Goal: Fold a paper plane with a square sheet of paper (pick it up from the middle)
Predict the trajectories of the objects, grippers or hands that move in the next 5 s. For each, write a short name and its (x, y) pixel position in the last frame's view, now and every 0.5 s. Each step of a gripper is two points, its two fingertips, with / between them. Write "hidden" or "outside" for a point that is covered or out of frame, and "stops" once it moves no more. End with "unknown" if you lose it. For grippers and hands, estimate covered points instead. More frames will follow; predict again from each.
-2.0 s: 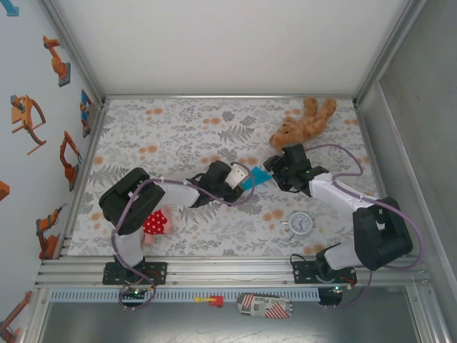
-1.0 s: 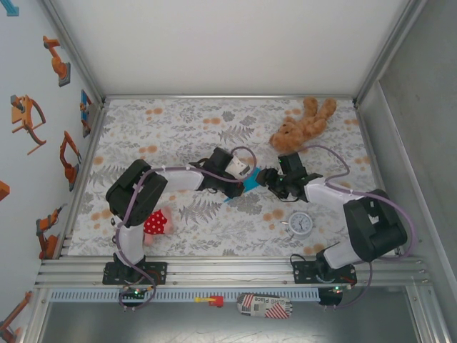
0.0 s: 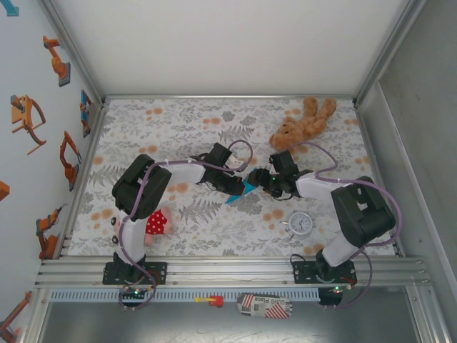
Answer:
blue folded paper plane: (248, 184) (248, 184) (248, 185) (247, 186) (247, 186) (243, 182) (240, 179) stops
robot's left gripper: (244, 193)/(244, 193) (243, 193)/(245, 194) (241, 192)/(245, 193) (240, 192)/(242, 193) (239, 195)/(239, 195) (237, 191)/(237, 191) (231, 190)/(231, 190) (235, 196)/(235, 196) (237, 197)/(238, 197) (238, 191)/(238, 191) (238, 189)/(238, 189)
robot's right gripper: (249, 181)/(262, 188) (251, 182)/(262, 187) (252, 183)/(262, 187) (252, 183)/(262, 187) (250, 183)/(263, 189) (252, 178)/(266, 183) (259, 178)/(272, 184) (267, 178)/(278, 187) (268, 179)/(280, 188) (262, 177)/(274, 184) (251, 182)/(264, 187)

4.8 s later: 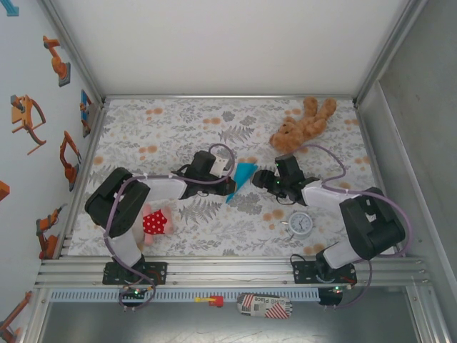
robot's left gripper: (237, 188)/(237, 188) (236, 193)/(237, 193) (236, 193)/(236, 193) (235, 193)/(236, 193) (235, 193)/(237, 193) (235, 193)/(236, 193) (235, 193)/(235, 193) (235, 193)/(235, 193) (235, 193)/(236, 192) (232, 192)/(235, 192) (228, 196)/(233, 195)
robot's right gripper: (255, 180)/(267, 186) (248, 181)/(261, 185) (241, 179)/(254, 182) stops

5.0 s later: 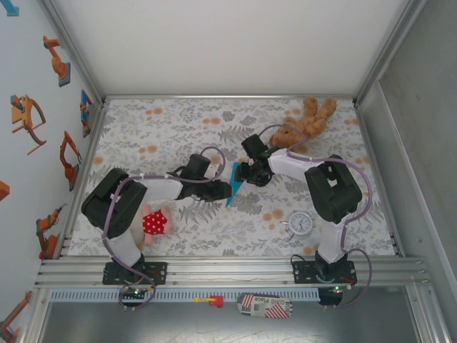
robot's left gripper: (228, 196)/(233, 195) (228, 199)/(233, 198) (228, 199)/(231, 199) (228, 199)/(231, 199) (228, 199)/(230, 199) (228, 199)/(230, 199) (228, 198)/(230, 198) (230, 184)/(231, 184) (233, 193)/(233, 193) stops

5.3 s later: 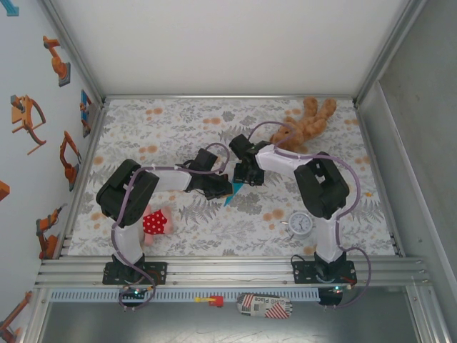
robot's right gripper: (240, 182)/(253, 183) (247, 171)/(254, 172) (236, 185)/(236, 186) (235, 185)/(235, 185) (237, 173)/(237, 173) (245, 160)/(245, 160) (252, 142)/(252, 142) (235, 174)/(235, 174) (233, 177)/(233, 177) stops

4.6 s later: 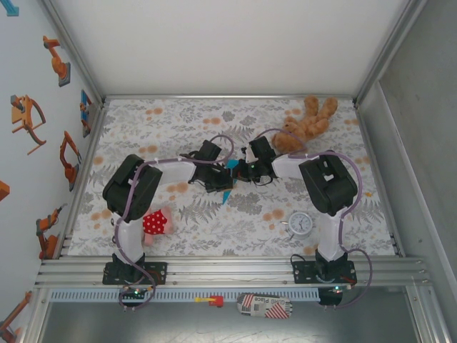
blue folded paper plane: (231, 177) (231, 177) (231, 177) (234, 177) (235, 177) (234, 177) (235, 177) (236, 178) (233, 178) (226, 177) (220, 176)
robot's left gripper: (232, 189)/(233, 189) (226, 199)/(226, 199) (222, 210)/(222, 210) (200, 183)/(207, 182) (168, 169)/(191, 164) (163, 171)/(186, 166) (163, 171)/(186, 166) (162, 171)/(185, 165) (159, 174)/(179, 164) (168, 183)/(184, 169) (190, 183)/(202, 174)
robot's right gripper: (232, 176)/(232, 176) (232, 177)/(232, 177) (232, 177)/(232, 177) (235, 166)/(239, 167) (231, 168)/(245, 170) (227, 173)/(241, 174) (235, 174)/(245, 175) (241, 174)/(241, 174) (230, 159)/(230, 159) (218, 168)/(218, 168) (224, 173)/(224, 173)

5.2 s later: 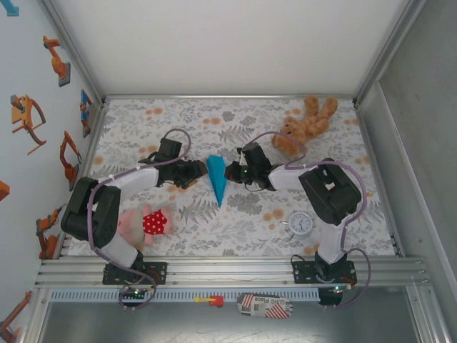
robot's left gripper: (197, 180)/(207, 173) (203, 178)/(208, 175) (206, 176)/(206, 176) (205, 174)/(205, 173) (208, 174)/(208, 174) stops
robot's right gripper: (225, 173)/(225, 173) (224, 173)/(224, 173) (226, 172)/(226, 172) (236, 172)/(236, 172) (237, 175)/(241, 176) (222, 177)/(230, 177) (218, 181)/(226, 181) (214, 184)/(224, 184) (212, 185)/(224, 184) (215, 186)/(227, 185) (220, 185)/(226, 184)

